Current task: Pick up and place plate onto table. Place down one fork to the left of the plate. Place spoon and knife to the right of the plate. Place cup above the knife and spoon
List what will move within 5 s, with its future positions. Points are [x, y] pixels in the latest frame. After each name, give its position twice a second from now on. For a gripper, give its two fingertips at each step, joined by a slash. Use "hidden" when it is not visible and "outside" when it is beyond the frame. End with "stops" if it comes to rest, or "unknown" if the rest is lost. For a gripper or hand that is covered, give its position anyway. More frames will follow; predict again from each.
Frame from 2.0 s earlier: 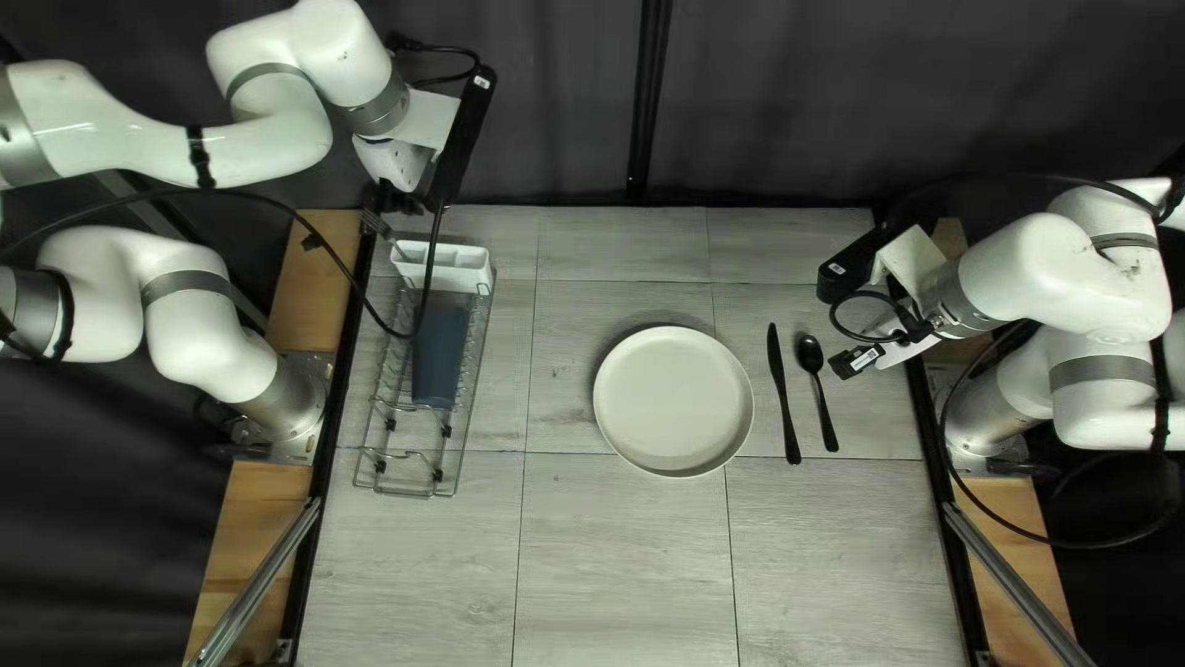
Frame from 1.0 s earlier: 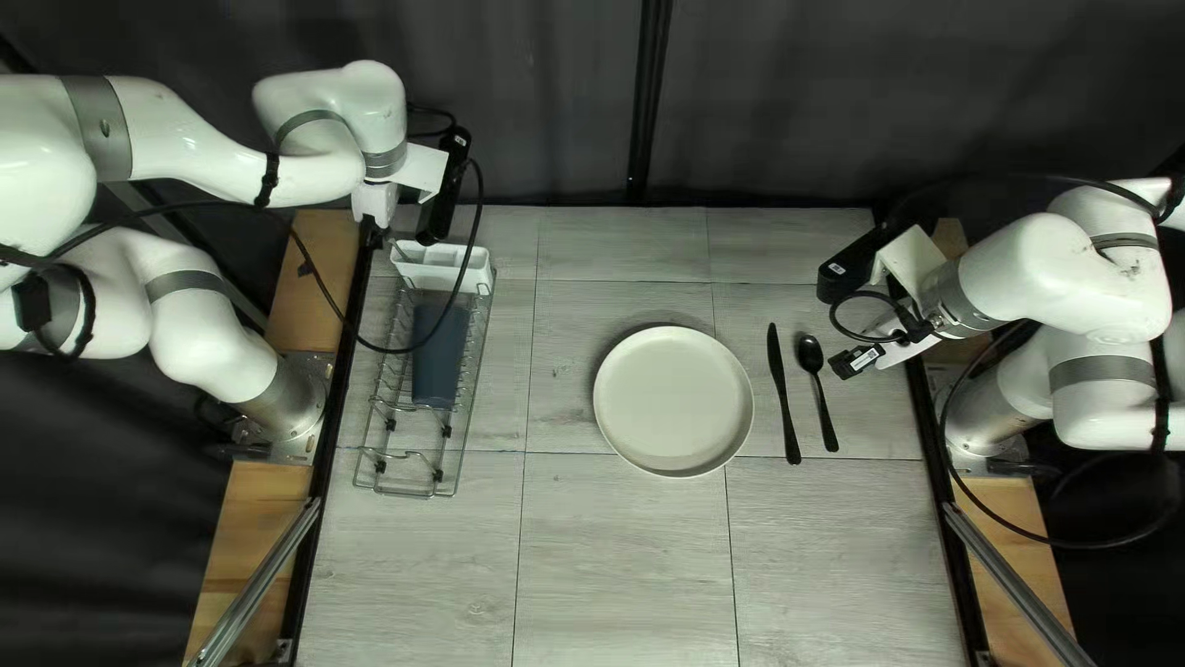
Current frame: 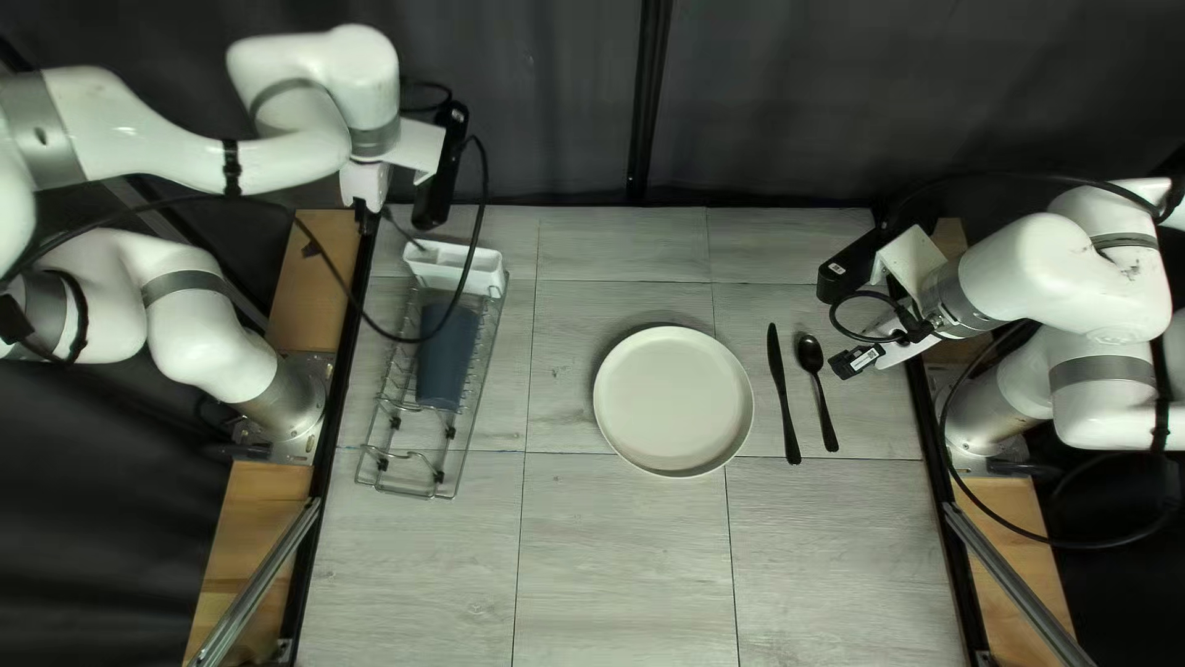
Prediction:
dark metal fork: [392, 224] [439, 238] [498, 270] [575, 331] [625, 375] [639, 405] [652, 412] [664, 418] stops
robot's left gripper: [372, 204]/[372, 204] [388, 185]/[388, 185] [437, 219]/[437, 219] [544, 306]/[544, 306] [594, 358]/[594, 358] [596, 388]/[596, 388] [592, 367]/[582, 429] [565, 324]/[557, 387] [490, 236]/[484, 303] [458, 217]/[455, 286] [438, 215]/[438, 285]
robot's right gripper: [840, 362]/[887, 326] [840, 362]/[887, 326] [840, 362]/[887, 326] [840, 362]/[887, 326] [840, 362]/[887, 326] [840, 362]/[887, 326] [840, 362]/[887, 326] [840, 362]/[887, 326] [840, 362]/[887, 326] [838, 363]/[885, 326] [734, 393]/[777, 354]

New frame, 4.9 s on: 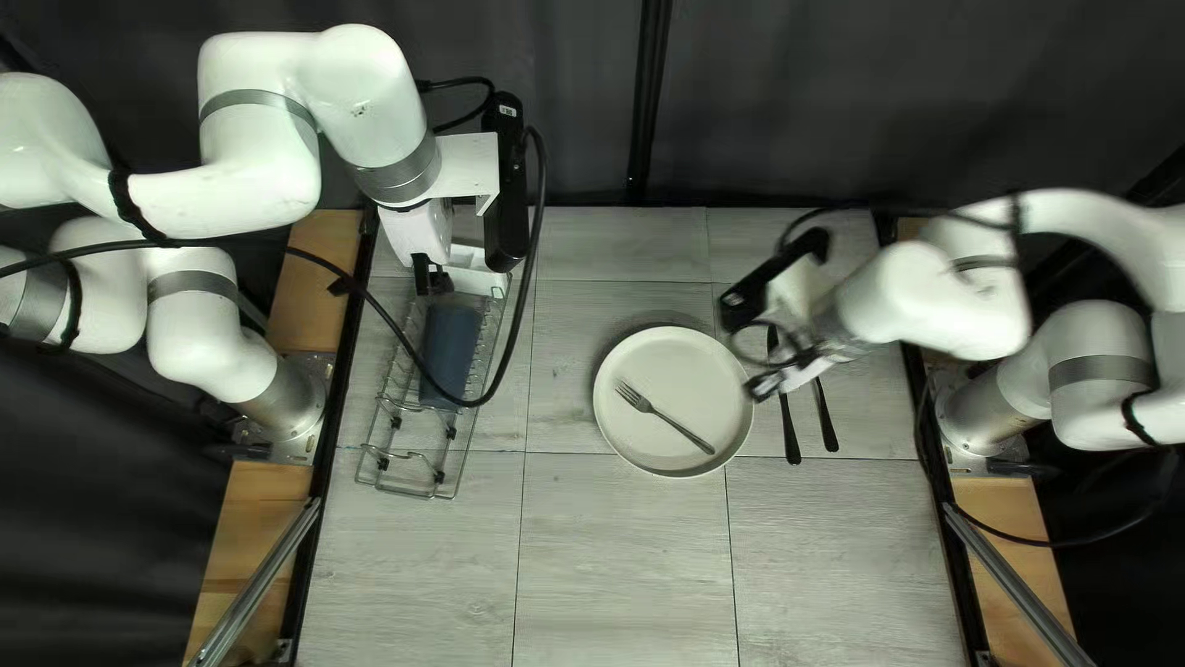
robot's right gripper: [750, 388]/[794, 350] [704, 421]/[740, 377] [664, 453]/[685, 401] [663, 423]/[663, 423] [657, 438]/[680, 387] [656, 437]/[678, 391] [651, 440]/[675, 391] [654, 440]/[678, 391] [663, 428]/[672, 410] [666, 420]/[666, 420] [666, 406]/[666, 406]

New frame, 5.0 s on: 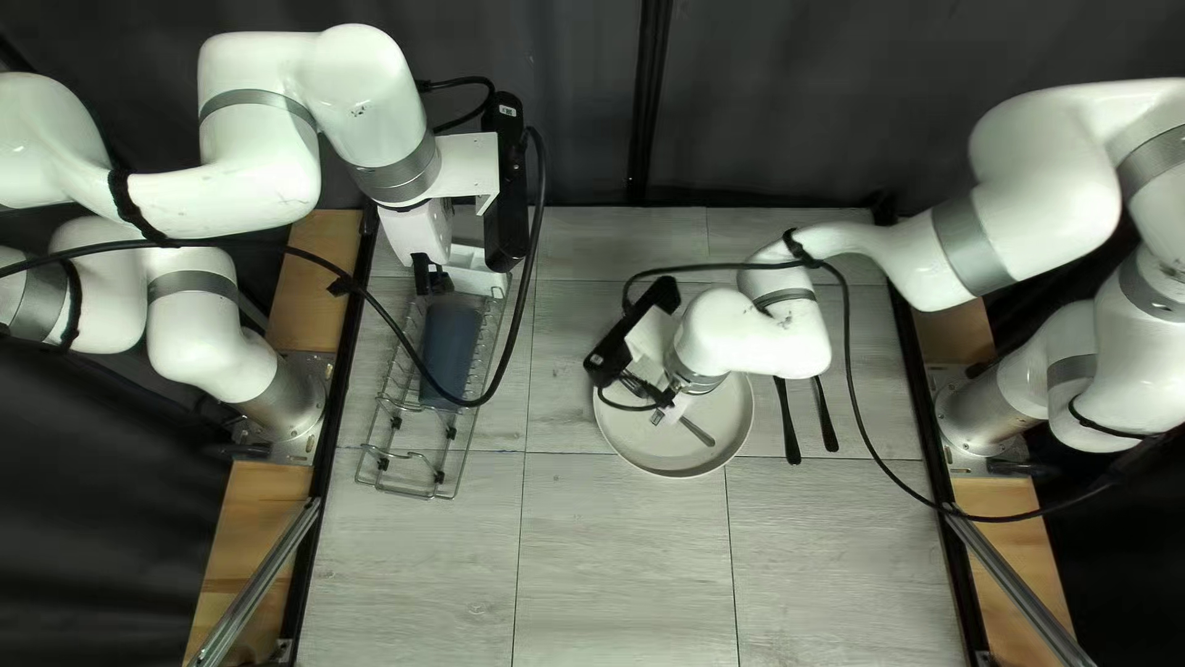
dark metal fork: [668, 408] [647, 415] [611, 405] [587, 396] [571, 398] [565, 406] stops
robot's left gripper: [438, 215]/[438, 285] [438, 215]/[438, 285] [438, 215]/[438, 285] [438, 215]/[438, 285] [438, 215]/[438, 285] [438, 215]/[438, 285] [438, 215]/[438, 285] [438, 215]/[438, 285] [438, 215]/[438, 285] [438, 215]/[438, 285] [442, 232]/[459, 298]
robot's right gripper: [666, 406]/[666, 406] [647, 415]/[647, 415] [611, 408]/[611, 408] [587, 398]/[587, 398] [569, 403]/[569, 403] [561, 410]/[573, 410] [544, 408]/[604, 407] [651, 417]/[704, 386] [747, 408]/[783, 355] [830, 398]/[858, 334] [831, 398]/[859, 334]

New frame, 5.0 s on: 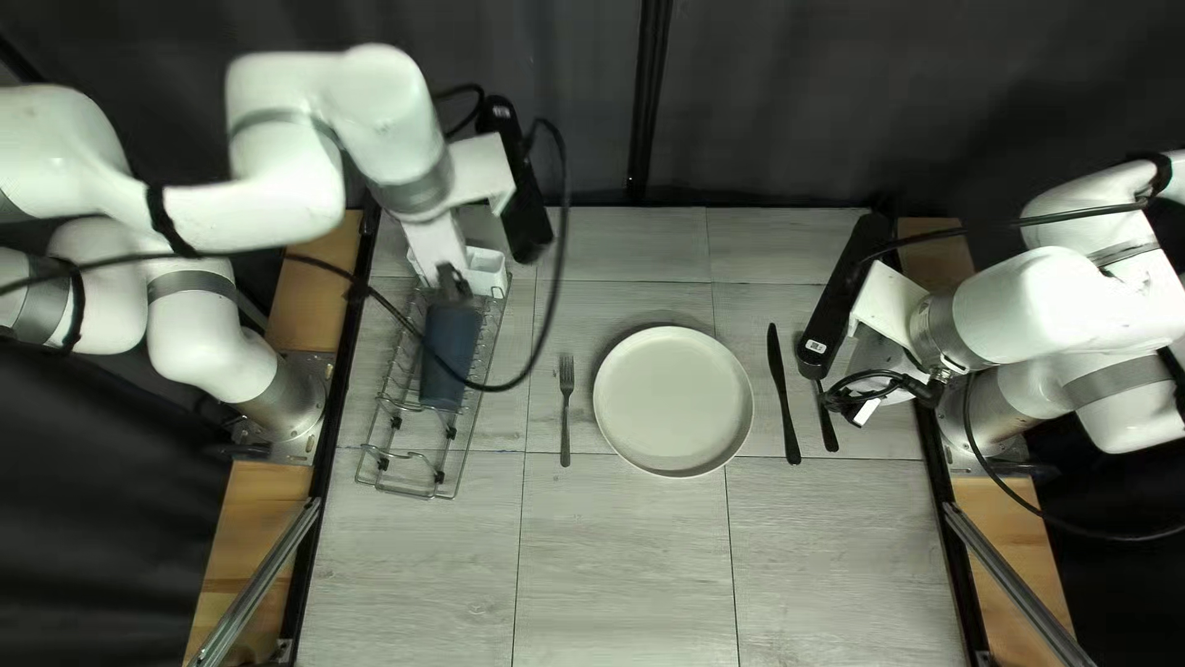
dark blue cup: [448, 356] [448, 356] [448, 356] [448, 356] [448, 356] [448, 356] [444, 352] [507, 351] [599, 361] [651, 378] [662, 391]
robot's left gripper: [442, 232]/[459, 298] [456, 276]/[498, 332] [440, 318]/[505, 341] [416, 343]/[480, 346] [410, 346]/[470, 343] [416, 350]/[474, 349] [442, 351]/[442, 351] [483, 331]/[483, 331] [610, 354]/[610, 354] [648, 370]/[648, 370] [626, 376]/[681, 389]

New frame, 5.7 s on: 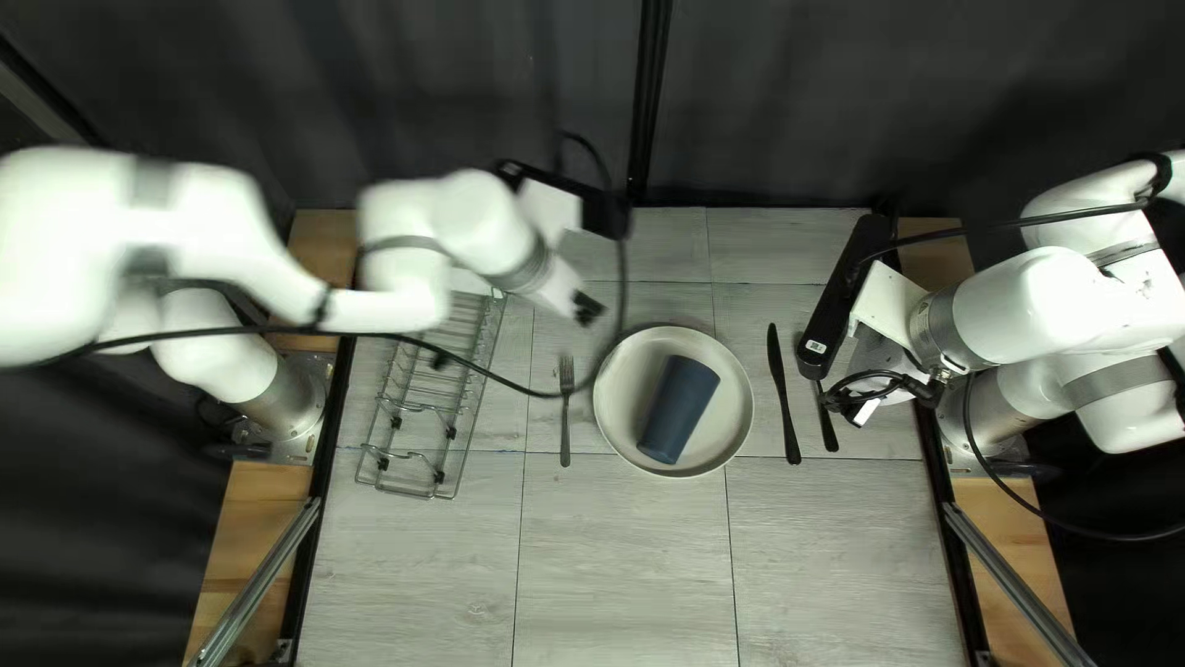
dark blue cup: [678, 409] [701, 421] [705, 423] [697, 415] [687, 406] [688, 407] [689, 407] [698, 405] [709, 402] [724, 378] [743, 342]
robot's left gripper: [525, 290]/[583, 315] [436, 280]/[483, 323] [360, 253]/[395, 305] stops
robot's right gripper: [831, 398]/[859, 334] [831, 398]/[859, 334] [831, 398]/[859, 334] [775, 399]/[805, 346] [732, 385]/[759, 349] [707, 375]/[733, 348] [699, 392]/[726, 368] [709, 419]/[709, 419] [720, 413]/[720, 413] [725, 415]/[725, 415] [737, 367]/[737, 367]

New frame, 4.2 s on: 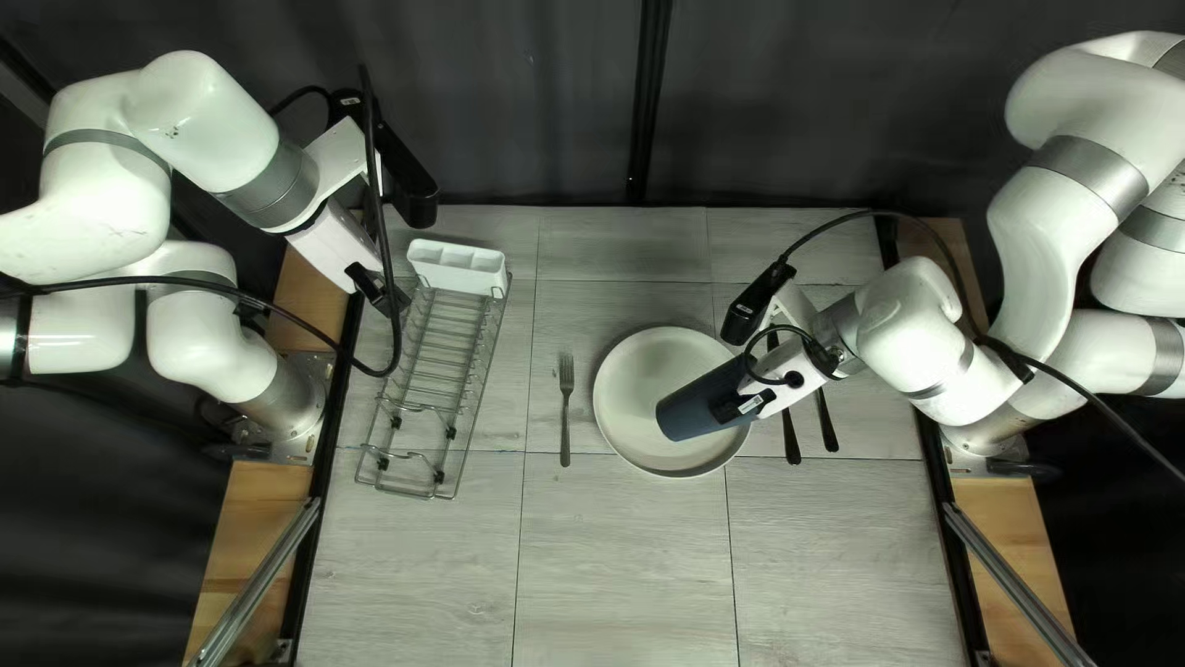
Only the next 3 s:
dark blue cup: [713, 400] [732, 364] [751, 327] [769, 290] [775, 275] [763, 274] [746, 267]
robot's right gripper: [725, 415]/[725, 415] [724, 415]/[724, 415] [740, 334]/[740, 334] [758, 296]/[758, 296] [761, 278]/[761, 278] [746, 280]/[746, 280] [721, 278]/[766, 254]

